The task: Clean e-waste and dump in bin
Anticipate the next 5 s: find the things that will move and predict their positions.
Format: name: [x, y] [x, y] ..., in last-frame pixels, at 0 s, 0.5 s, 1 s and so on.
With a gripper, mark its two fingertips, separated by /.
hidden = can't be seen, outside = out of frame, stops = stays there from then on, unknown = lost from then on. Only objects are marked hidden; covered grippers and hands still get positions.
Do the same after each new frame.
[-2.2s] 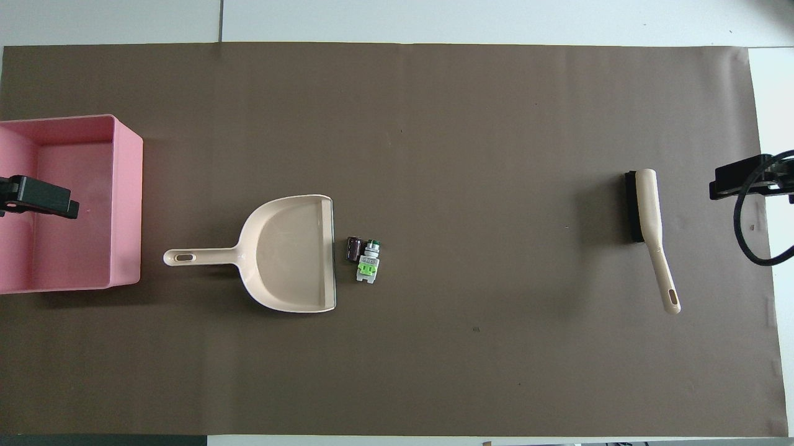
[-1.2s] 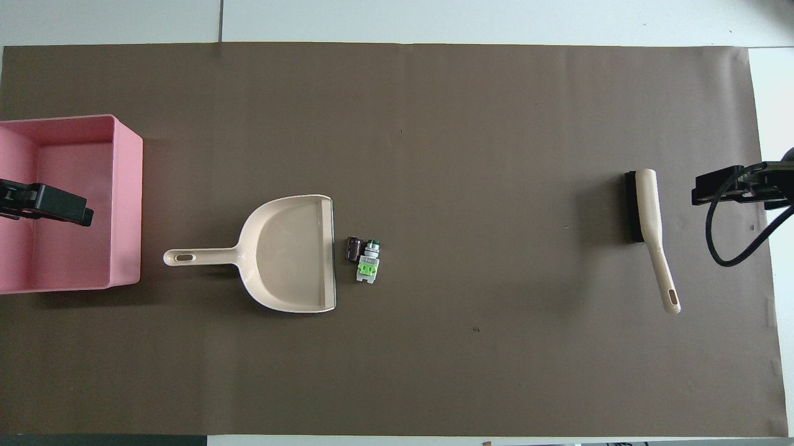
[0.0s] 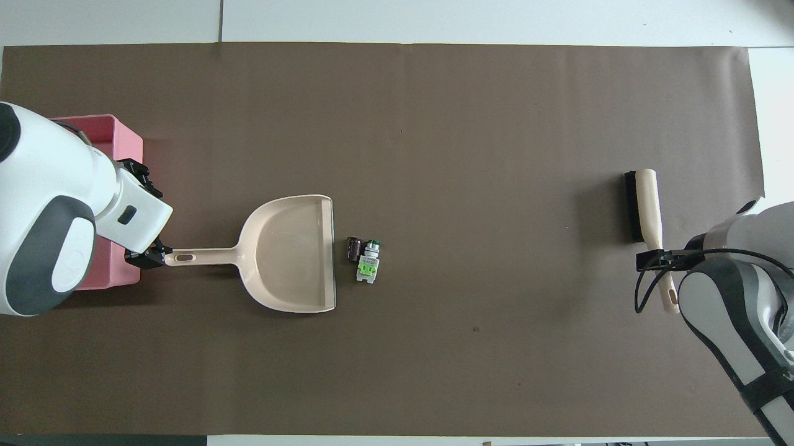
beige hand brush with black bristles: [651, 233] [651, 233] [651, 233] [651, 233] [651, 228] [613, 215] [508, 240] [449, 270] [407, 274] [363, 281] [324, 290]
small dark capacitor: [354, 249] [354, 249] [354, 249] [354, 249] [354, 249] [354, 249] [354, 249] [354, 249] [353, 249] [337, 242] [299, 224]
green and white push-button switch: [368, 263] [368, 263] [368, 263] [368, 263] [368, 263] [368, 263] [368, 263] [368, 263] [368, 263] [342, 273] [290, 288]
robot's left gripper: [160, 247]/[151, 196] [196, 270]/[192, 225] [216, 278]/[211, 236] [218, 277]/[213, 238] [221, 266]/[219, 250] [205, 261]/[203, 245] [208, 255]/[209, 238] [217, 256]/[218, 240] [223, 259]/[224, 243] stops
robot's right gripper: [687, 267]/[640, 265] [680, 269]/[635, 268] [679, 268]/[638, 267] [669, 268]/[643, 268] [659, 265]/[647, 265] [626, 252]/[612, 251] [516, 282]/[502, 284] [467, 310]/[454, 313] [425, 311]/[412, 313] [380, 321]/[368, 323] [326, 329]/[313, 331]

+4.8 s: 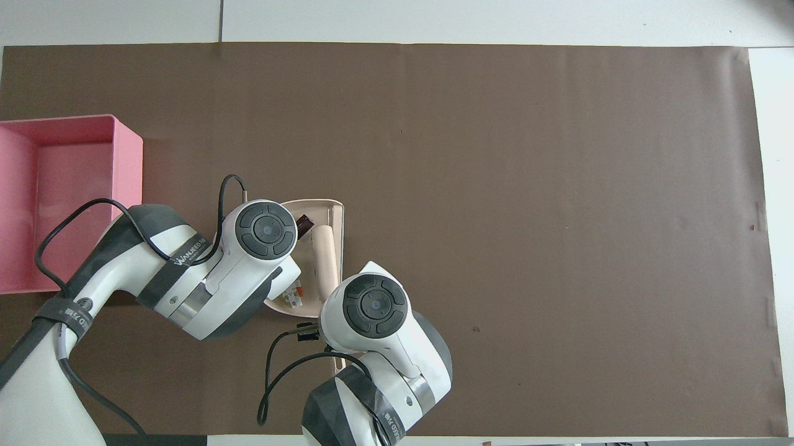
beige dustpan: [279, 258] [277, 252] [268, 244] [209, 228] [84, 198] [15, 194] [4, 207] [0, 209] [0, 213] [0, 213] [51, 212]
beige hand brush with black bristles: [329, 290] [314, 290] [384, 268] [510, 231] [629, 212] [665, 217] [661, 225] stops
small dark capacitor: [303, 227] [292, 219] [284, 214] [223, 193] [99, 158] [27, 159] [22, 191] hidden hidden hidden hidden
green and white push-button switch: [290, 291] [288, 282] [280, 274] [222, 260] [107, 236] [30, 234] [4, 246] [0, 248] [89, 231] [104, 224] hidden
robot's left gripper: [227, 261]/[228, 245] [226, 256]/[227, 240] [222, 251]/[222, 236] [178, 242]/[179, 226] [40, 220]/[38, 201] outside outside outside outside outside outside
robot's right gripper: [339, 329]/[326, 331] [322, 330]/[309, 331] [375, 322]/[361, 323] [535, 257]/[520, 257] [656, 240]/[643, 241] [680, 254]/[666, 254] [674, 260]/[661, 261] [673, 264]/[660, 264] [677, 266]/[665, 267] [678, 266]/[663, 267] [691, 264]/[653, 267]

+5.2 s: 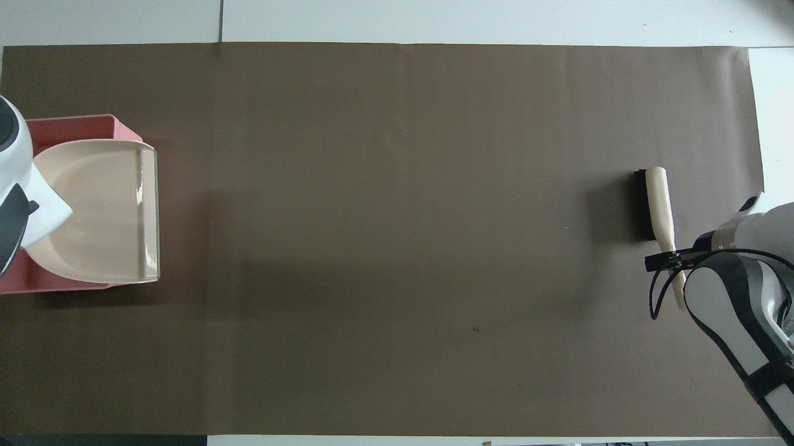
beige dustpan: [71, 212] [190, 222] [229, 232] [253, 242] stops
robot's left gripper: outside [123, 221]/[126, 204] [171, 232]/[173, 216] [198, 241]/[200, 226] [201, 242]/[203, 227] [188, 244]/[187, 210] [150, 260]/[113, 223] [136, 230]/[82, 224] [50, 205]/outside stops
robot's right gripper: [695, 259]/[649, 263] [689, 221]/[637, 228] [728, 187]/[661, 186] outside/[739, 189] outside/[728, 190] [791, 199]/[717, 190] stops

